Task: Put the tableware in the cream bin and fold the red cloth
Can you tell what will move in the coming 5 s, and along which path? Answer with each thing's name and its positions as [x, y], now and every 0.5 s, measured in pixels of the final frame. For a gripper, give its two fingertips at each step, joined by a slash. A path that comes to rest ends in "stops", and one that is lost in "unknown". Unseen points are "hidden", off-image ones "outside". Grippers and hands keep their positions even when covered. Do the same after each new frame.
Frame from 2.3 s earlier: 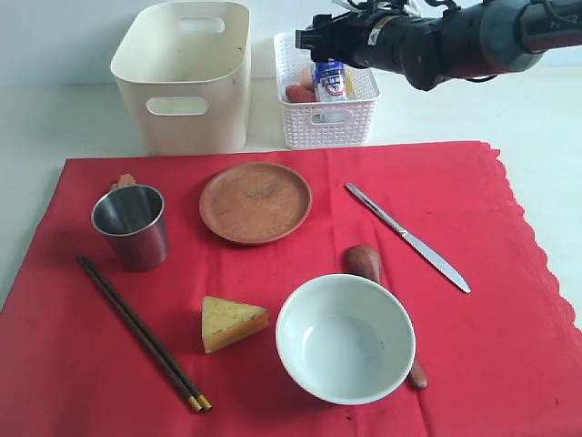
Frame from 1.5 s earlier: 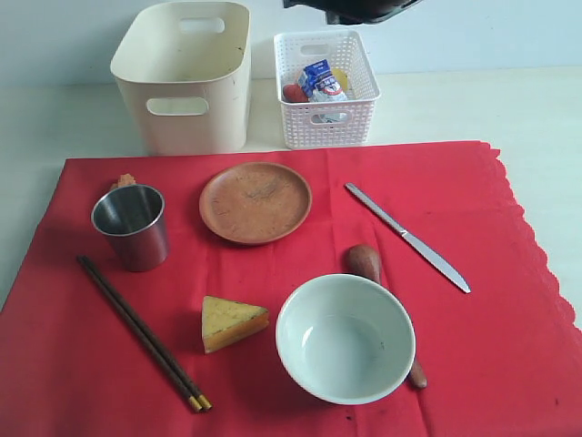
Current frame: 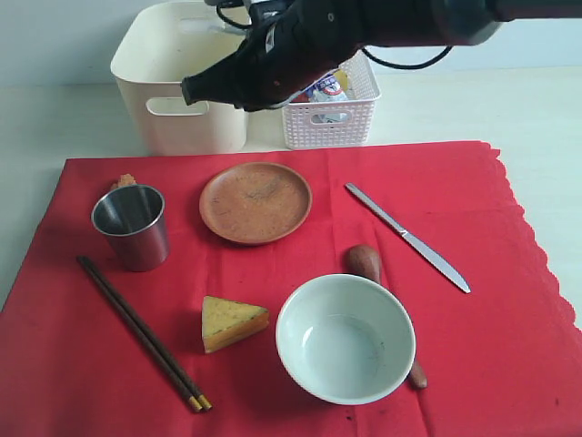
steel cup: [130, 228] [130, 228] [130, 228] [130, 228] [133, 229] [135, 231] [139, 233] [144, 235] [144, 235] [147, 238] [147, 239]
robot's right gripper: [236, 98]/[236, 98] [163, 133]/[163, 133] [107, 143]/[148, 123] [103, 168]/[153, 146] [90, 185]/[142, 164] [88, 195]/[138, 171] [85, 198]/[132, 169] [90, 217]/[129, 179] [88, 209]/[130, 171] [78, 189]/[121, 151] [93, 212]/[133, 173]

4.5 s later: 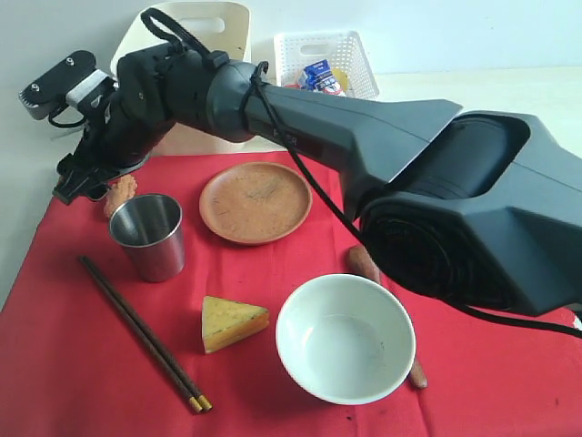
orange fried chicken piece: [119, 197] hidden hidden hidden hidden hidden hidden hidden hidden [109, 202] [109, 203]
steel cup: [147, 238] [147, 239] [150, 241] [153, 242] [155, 243] [160, 245] [160, 245] [160, 245] [164, 246] [174, 249] [176, 249]
robot's right gripper: [78, 189]/[121, 151] [93, 212]/[133, 173] [105, 206]/[137, 154] [93, 224]/[122, 165] [87, 210]/[118, 151] [97, 229]/[123, 169] [97, 229]/[122, 171] [102, 226]/[123, 181] [114, 239]/[129, 194] [119, 239]/[129, 194] [122, 235]/[129, 179]

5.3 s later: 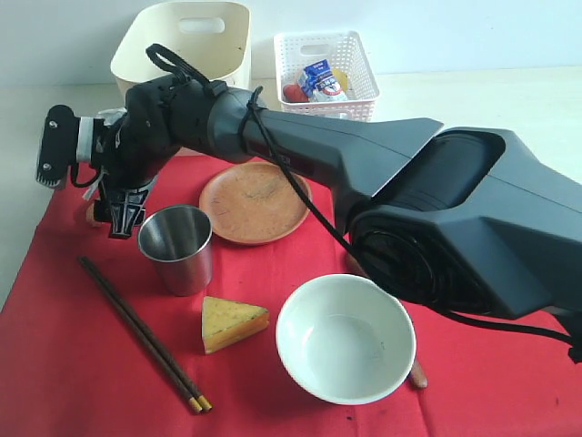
steel cup: [176, 249] [178, 249] [184, 249] [193, 248] [198, 248] [198, 248] [206, 253] stops
robot's right gripper: [107, 218]/[115, 161] [122, 228]/[122, 175] [127, 197]/[126, 187] [127, 189]/[127, 189] [132, 211]/[115, 171] [133, 199]/[109, 156] [150, 212]/[120, 174] [150, 187]/[124, 147] [158, 195]/[131, 158] [160, 189]/[135, 152] [106, 178]/[106, 134]

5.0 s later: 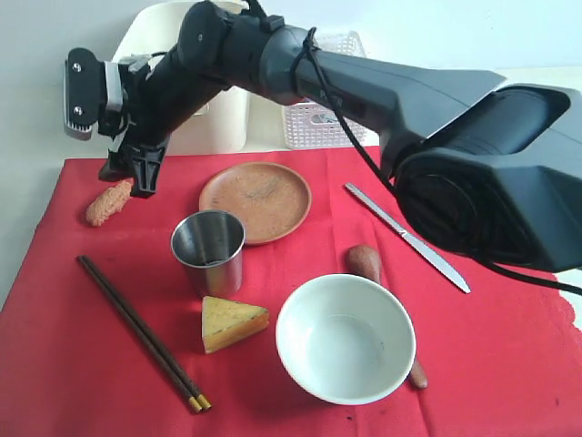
orange fried chicken piece: [108, 204] [108, 204] [109, 205] [100, 202] [95, 203] [96, 207] [95, 209] [95, 209] [98, 211] [109, 176] [164, 101]
robot's right gripper: [106, 178]/[106, 134] [103, 215]/[106, 174] [112, 215]/[118, 175] [115, 214]/[121, 175] [125, 205]/[125, 193] [142, 172]/[142, 171] [91, 219]/[106, 169] [97, 236]/[112, 187] [110, 220]/[115, 201] [127, 203]/[130, 184] [183, 77]/[191, 63]

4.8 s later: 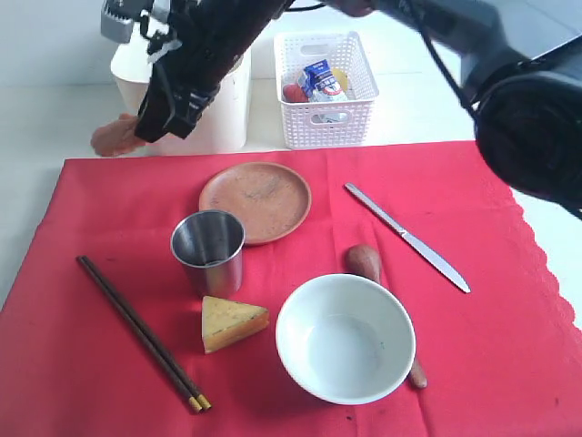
orange fried chicken piece: [119, 136] [231, 48] [294, 28] [331, 60] [345, 83] [348, 90] stops
robot's right gripper: [142, 139]/[146, 122] [258, 39]/[267, 29] [308, 25]/[322, 20] [335, 67]/[351, 66] [345, 65]/[364, 64] [372, 70]/[372, 70] [445, 95]/[446, 95] [418, 197]/[419, 197] [403, 213]/[404, 213] [281, 237]/[282, 236] [194, 319]/[228, 268]

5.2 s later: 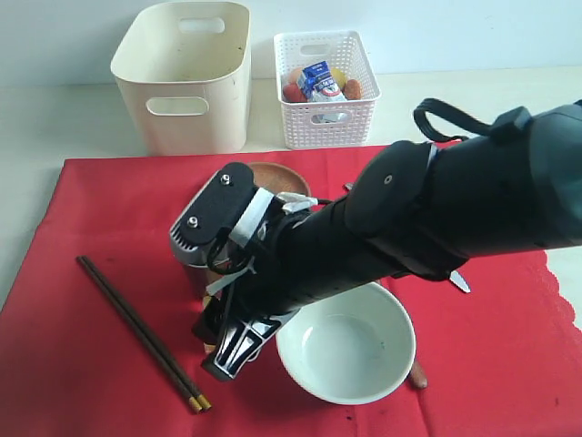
yellow cake wedge: [231, 323] [229, 322] [219, 320] [198, 236] [263, 81] [323, 36] [340, 70] [345, 80] [346, 87] [346, 87] hidden
robot's right gripper: [198, 339]/[236, 281] [205, 353]/[237, 294] [216, 352]/[232, 315] [177, 317]/[196, 275] [269, 81]/[302, 60] [336, 29]/[367, 19] [325, 66]/[352, 57] [320, 65]/[366, 54] outside [421, 17]/[421, 17] [334, 114]/[334, 114]

